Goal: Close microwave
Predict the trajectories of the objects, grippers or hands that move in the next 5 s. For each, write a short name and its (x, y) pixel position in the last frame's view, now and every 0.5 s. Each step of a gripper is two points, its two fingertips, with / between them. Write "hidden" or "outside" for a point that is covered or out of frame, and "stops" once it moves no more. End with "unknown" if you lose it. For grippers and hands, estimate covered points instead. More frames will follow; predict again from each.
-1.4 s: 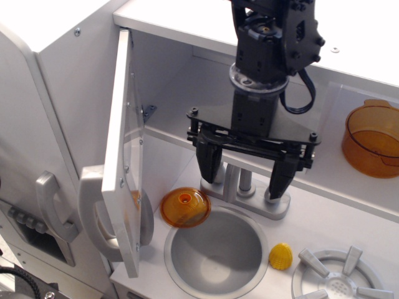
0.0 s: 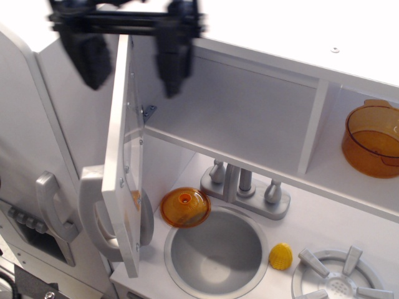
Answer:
white microwave door: (123, 156) (123, 156) (122, 156) (157, 151) (182, 138) (195, 130) (195, 130) (201, 124) (212, 114) (219, 107) (221, 104)
black robot gripper: (95, 89)/(172, 97) (89, 126)/(160, 133) (84, 163)/(148, 169) (147, 148)/(215, 147) (197, 154)/(270, 151) (154, 221)/(228, 239) (130, 190)/(195, 204) (142, 164)/(201, 173) (176, 140)/(233, 146) (197, 126)/(252, 131) (176, 140)/(228, 149)

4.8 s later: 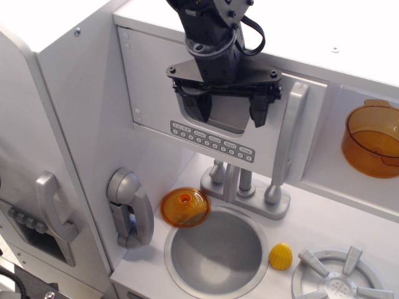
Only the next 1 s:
black robot gripper: (204, 122)/(258, 127) (133, 167)/(183, 182) (89, 201)/(138, 223)

